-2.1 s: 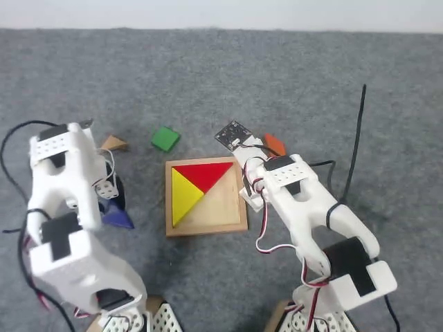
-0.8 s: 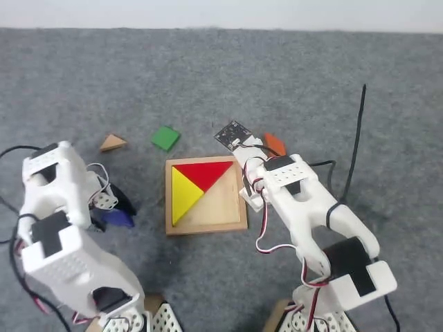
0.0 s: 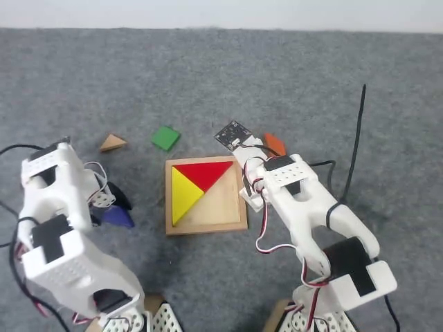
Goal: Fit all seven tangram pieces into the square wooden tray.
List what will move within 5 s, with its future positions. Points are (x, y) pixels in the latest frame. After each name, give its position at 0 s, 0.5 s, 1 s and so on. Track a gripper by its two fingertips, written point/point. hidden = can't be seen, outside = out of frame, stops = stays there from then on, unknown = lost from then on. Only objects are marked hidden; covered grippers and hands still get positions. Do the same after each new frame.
purple triangle: (116, 216) (119, 215) (120, 215) (121, 217) (123, 220) (123, 220) (123, 221) (120, 222) (117, 220) (110, 213) (96, 207)
left gripper: (100, 225)/(132, 209) (105, 218)/(132, 210) (106, 217)/(132, 210) (106, 217)/(129, 210) (105, 219)/(126, 210) (105, 219)/(127, 210) (103, 228)/(135, 215) (106, 230)/(134, 220) (110, 228)/(132, 220) (102, 222)/(123, 215) (87, 217)/(106, 208)

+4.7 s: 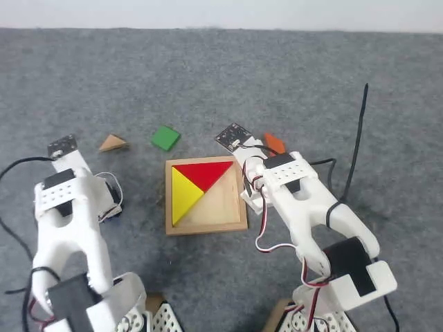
purple triangle: (106, 210) (90, 205) (78, 205) (83, 215) (84, 216) (85, 216) (86, 216) (88, 217) (93, 221) stops
left gripper: (98, 219)/(118, 212) (80, 216)/(98, 205) (64, 211)/(81, 200) (52, 211)/(69, 198) (62, 218)/(88, 206) (70, 221)/(107, 209) (70, 220)/(112, 205) (74, 220)/(109, 208) (79, 221)/(111, 215) (81, 224)/(109, 219) (82, 225)/(109, 220)

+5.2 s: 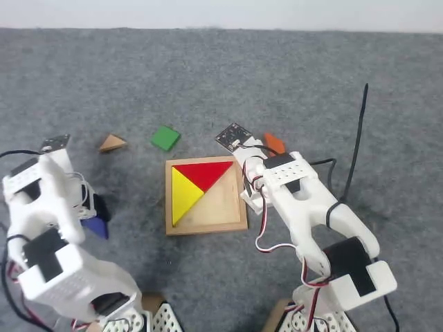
purple triangle: (96, 223) (99, 223) (100, 223) (101, 223) (101, 223) (101, 223) (101, 223) (103, 223) (108, 222) stops
left gripper: (83, 225)/(109, 221) (87, 224)/(109, 220) (86, 225)/(112, 219) (85, 225)/(115, 217) (84, 226)/(114, 217) (84, 227)/(112, 218) (85, 227)/(111, 219) (90, 225)/(112, 218) (101, 216)/(122, 211) (92, 217)/(112, 212) (84, 221)/(104, 216)

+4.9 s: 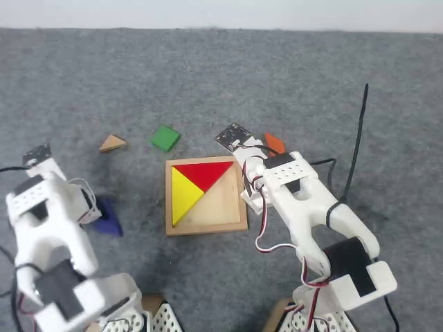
purple triangle: (109, 221) (109, 226) (112, 227) (111, 230) (130, 215) (166, 194) (206, 197) (218, 197) (222, 204) (232, 204) (234, 203)
left gripper: (80, 220)/(100, 214) (99, 228)/(122, 220) (105, 228)/(121, 222) (106, 228)/(117, 224) (124, 212)/(136, 210) (160, 191)/(172, 192) (201, 193)/(212, 194) (212, 193)/(224, 194) (217, 200)/(230, 202) (221, 202)/(238, 207) (193, 202)/(213, 205)
right gripper: (264, 201)/(273, 194) (264, 201)/(273, 194) (264, 201)/(273, 194) (264, 201)/(273, 194) (264, 201)/(273, 194) (269, 197)/(278, 191) (290, 181)/(301, 178) (296, 178)/(307, 178) (296, 178)/(307, 178) (297, 178)/(308, 177) (294, 178)/(305, 177)

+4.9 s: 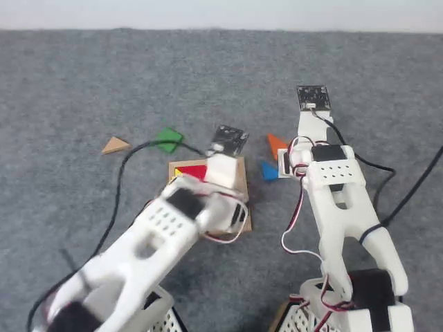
purple triangle: (234, 203) (234, 203) (232, 207) (230, 210) (229, 211) (229, 211) (230, 211) (230, 213) (230, 215) (233, 218) (246, 225)
square wooden tray: (210, 197) (210, 197) (210, 197) (210, 197) (210, 197) (210, 197) (210, 197) (210, 197) (210, 197) (211, 199) (220, 209)
large red triangle: (207, 175) (207, 175) (207, 175) (207, 175) (207, 175) (207, 175) (207, 175) (207, 175) (207, 175) (208, 177) (214, 187)
large yellow triangle: (188, 196) (188, 196) (188, 196) (188, 196) (188, 196) (188, 196) (188, 196) (188, 196) (188, 196) (189, 199) (198, 211)
left gripper: (213, 203)/(233, 210) (111, 196)/(133, 185) (101, 204)/(122, 194) (93, 211)/(113, 201) stops
right gripper: (302, 176)/(313, 175) (262, 190)/(272, 185) (247, 201)/(257, 197) (237, 210)/(247, 205) (241, 207)/(251, 202) (238, 209)/(248, 203) (239, 203)/(248, 197) (235, 203)/(244, 198) (230, 206)/(239, 200) (227, 210)/(236, 204) (233, 222)/(242, 215)

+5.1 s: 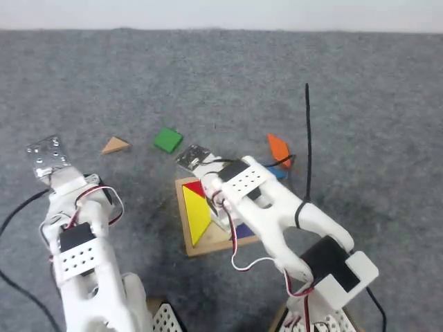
purple triangle: (248, 226) (248, 226) (248, 226) (236, 217) (227, 210) stops
square wooden tray: (221, 210) (221, 210) (221, 210) (214, 199) (208, 190) (208, 186) stops
large red triangle: (215, 188) (215, 188) (215, 188) (211, 177) (210, 168) (213, 165) stops
large yellow triangle: (199, 213) (199, 213) (199, 213) (192, 199) (187, 186) (188, 181) stops
left gripper: (93, 211)/(112, 201) (93, 211)/(112, 201) (93, 211)/(112, 201) (93, 211)/(112, 201) (92, 208)/(112, 199) (92, 196)/(114, 188) (105, 154)/(132, 154) (104, 141)/(122, 156) (106, 131)/(114, 148) (110, 136)/(117, 158) (112, 138)/(120, 162)
right gripper: (234, 223)/(243, 216) (253, 195)/(262, 189) (248, 200)/(257, 195) (246, 191)/(257, 189) (245, 184)/(256, 183) (246, 182)/(257, 182) (254, 190)/(270, 190) stops

